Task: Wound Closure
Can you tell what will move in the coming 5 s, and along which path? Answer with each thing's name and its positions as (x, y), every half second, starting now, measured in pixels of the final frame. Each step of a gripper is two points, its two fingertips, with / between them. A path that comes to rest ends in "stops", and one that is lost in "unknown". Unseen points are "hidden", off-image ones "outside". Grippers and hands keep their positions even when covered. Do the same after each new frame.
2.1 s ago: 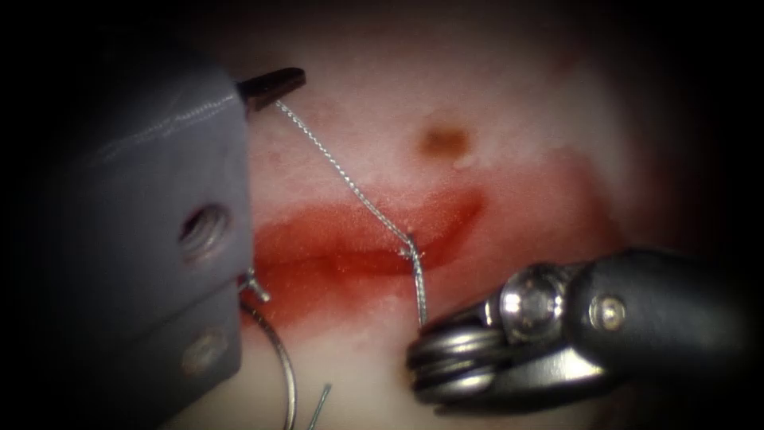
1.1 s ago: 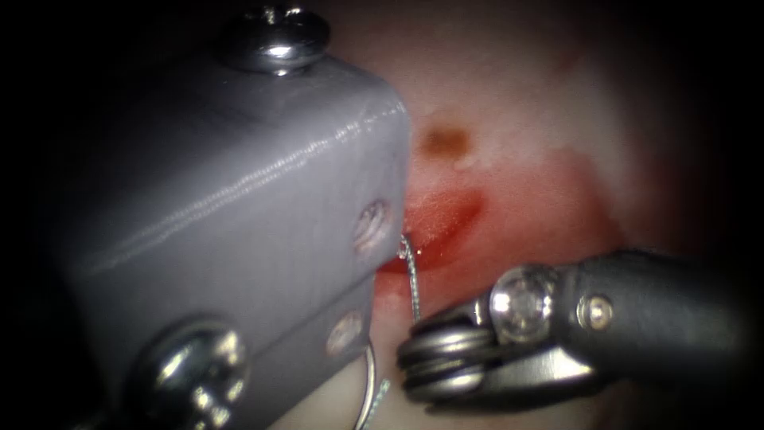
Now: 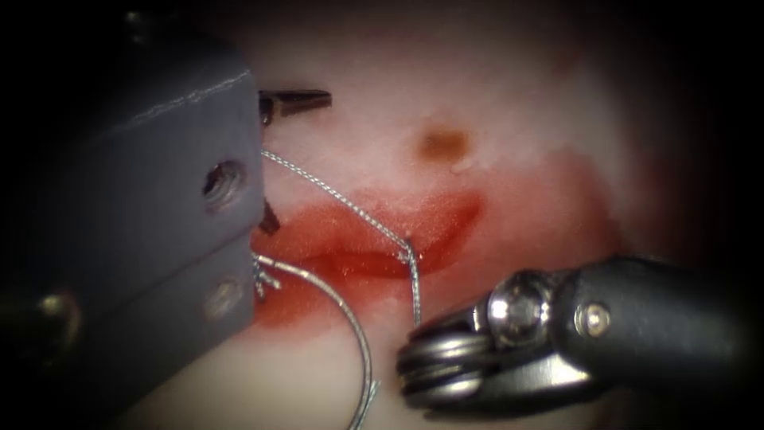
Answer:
braided suture thread: (358, 227) (350, 222) (341, 217) (336, 213) (344, 217) (352, 219) (359, 220) (366, 220) (375, 217) (380, 212) (364, 202)
left gripper: (331, 98)/(276, 228) (291, 83)/(268, 234) (252, 67)/(260, 240) (236, 50)/(262, 241) (313, 24)/(301, 223) (329, 60)/(315, 204) (331, 111)/(322, 185) (337, 148)/(334, 165) (363, 127)/(361, 143) (379, 102)/(377, 119) (344, 56)/(337, 111)

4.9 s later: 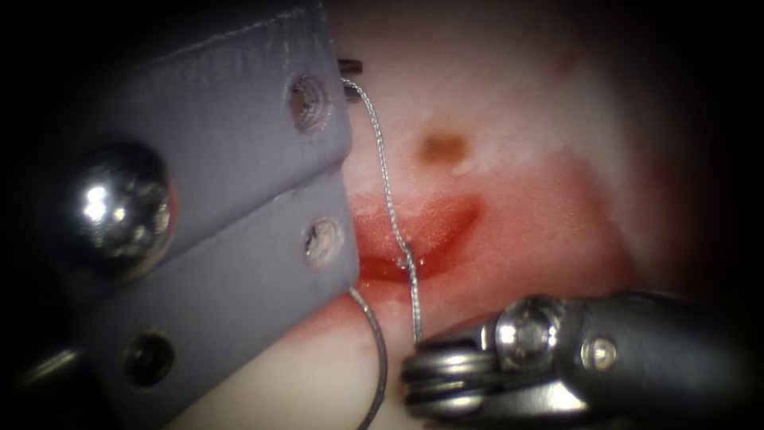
braided suture thread: (370, 201) (340, 205) (333, 203) (336, 200) (332, 195) (329, 191) (332, 191) (335, 191) (343, 188) (361, 181) (347, 177)
left gripper: (362, 66)/(359, 94) (273, 16)/(247, 179) (244, 26)/(213, 186) (251, 65)/(241, 155) (236, 75)/(231, 120) (223, 81)/(222, 90) (222, 72)/(220, 82) (220, 63)/(219, 74) (251, 56)/(250, 68) (328, 51)/(330, 65) (282, 50)/(279, 99)
right gripper: (415, 351)/(414, 367) (427, 355)/(426, 369) (462, 337)/(459, 348) (419, 324)/(417, 335) (427, 309)/(425, 319) (436, 297)/(434, 306) (451, 299)/(448, 309) (466, 302)/(463, 312) (456, 285)/(452, 297) (407, 240)/(404, 252) (406, 215)/(404, 226)

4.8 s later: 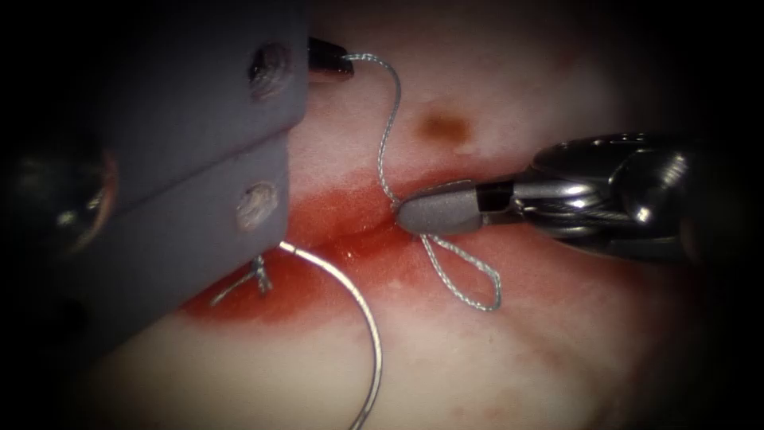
braided suture thread: (364, 179) (322, 173) (318, 177) (321, 170) (324, 163) (325, 171) (319, 168) (326, 165) (320, 162) (325, 162) (313, 167)
curved metal needle: (353, 325) (352, 325) (353, 326) (356, 328) (359, 329) (364, 332) (365, 332) (374, 335) (384, 339) (384, 339) (391, 334)
left gripper: (349, 55)/(352, 70) (181, 42)/(170, 142) (143, 36)/(121, 139) (170, 43)/(156, 105) (196, 50)/(192, 71) (222, 57)/(219, 71) (189, 26)/(169, 116) (213, 16)/(205, 108) (191, 14)/(179, 135) (228, 81)/(224, 92) (195, 86)/(191, 96)
right gripper: (400, 208)/(398, 220) (415, 225)/(413, 236) (421, 222)/(420, 235) (413, 220)/(412, 234) (405, 218)/(403, 232) (407, 197)/(404, 212) (382, 195)/(378, 209) (367, 206)/(364, 220) (359, 214)/(356, 227) (356, 220)/(352, 233) (350, 227)/(346, 241)

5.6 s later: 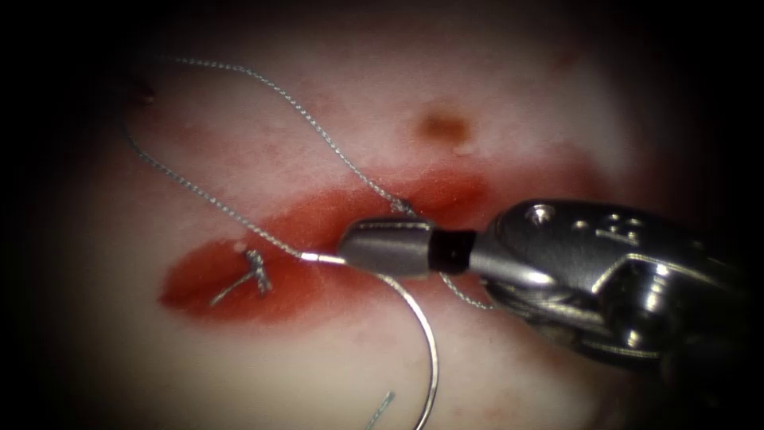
braided suture thread: (298, 173) (298, 171) (298, 160) (314, 169) (333, 182) (352, 196) (361, 198) (352, 193) (358, 198) (366, 201) (374, 193)
left gripper: (156, 91)/(152, 102) (121, 61)/(117, 72) (122, 31)/(118, 42) (170, 76)/(166, 88) (227, 140)/(224, 154) (283, 205)/(281, 220) (322, 213)/(321, 231) (278, 192)/(275, 207) (313, 155)/(307, 171) (338, 125)/(334, 145) (361, 107)/(357, 131)
right gripper: (343, 236)/(339, 250) (343, 239)/(339, 252) (371, 217)/(368, 230) (347, 178)/(343, 191) (307, 136)/(304, 149) (267, 94)/(265, 108) (241, 103)/(239, 116) (241, 153)/(240, 167) (270, 183)/(269, 197) (324, 219)/(327, 234) (409, 228)/(413, 242)

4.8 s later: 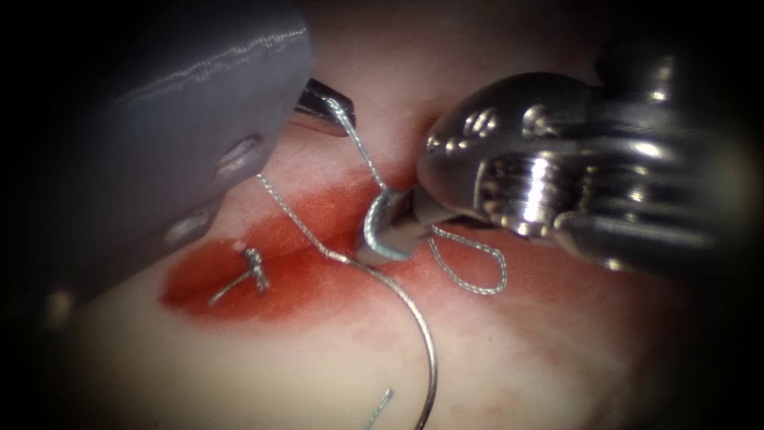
braided suture thread: (370, 203) (380, 179) (382, 182) (356, 170) (352, 173) (355, 179) (353, 179) (365, 184) (369, 192) (366, 201) (365, 207)
left gripper: (353, 106)/(350, 130) (372, 107)/(369, 131) (381, 127)/(377, 149) (291, 132)/(288, 156) (277, 156)/(275, 180) (290, 172)/(288, 196) (294, 179)/(291, 203) (294, 180)/(291, 204) (287, 178)/(285, 202) (276, 174)/(274, 197) (271, 165)/(268, 188)
right gripper: (357, 241)/(362, 257) (487, 208)/(489, 221) (492, 227)/(495, 241) (473, 234)/(477, 248) (446, 294)/(445, 317) (442, 296)/(439, 318) (448, 270)/(448, 282) (489, 276)/(491, 287) (486, 234)/(487, 233) (456, 159)/(452, 139) (415, 111)/(409, 74)

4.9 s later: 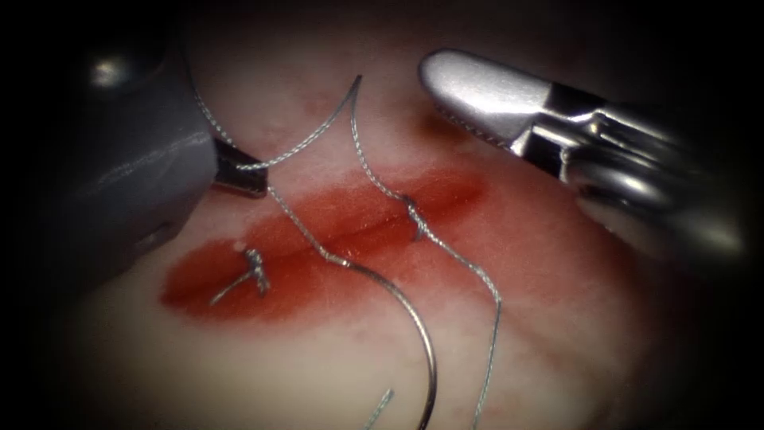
braided suture thread: (364, 208) (367, 206) (364, 208) (358, 204) (352, 201) (347, 189) (357, 200) (379, 223) (394, 234) (400, 239) (420, 253)
left gripper: (267, 171)/(265, 193) (280, 153)/(277, 184) (284, 149)/(282, 201) (251, 139)/(248, 176) (217, 128)/(214, 150) (211, 113)/(208, 136) (263, 159)/(260, 181) (324, 226)/(322, 248) (340, 200)/(337, 222) (359, 142)/(356, 164) (407, 179)/(402, 201)
right gripper: (431, 99)/(424, 63) (366, 129)/(363, 98) (327, 117)/(326, 102) (344, 106)/(344, 91) (362, 94)/(362, 80) (473, 77)/(449, 88) (441, 90)/(439, 91) (345, 105)/(344, 94) (344, 141)/(344, 136) (352, 236)/(352, 250) (389, 281)/(392, 294)

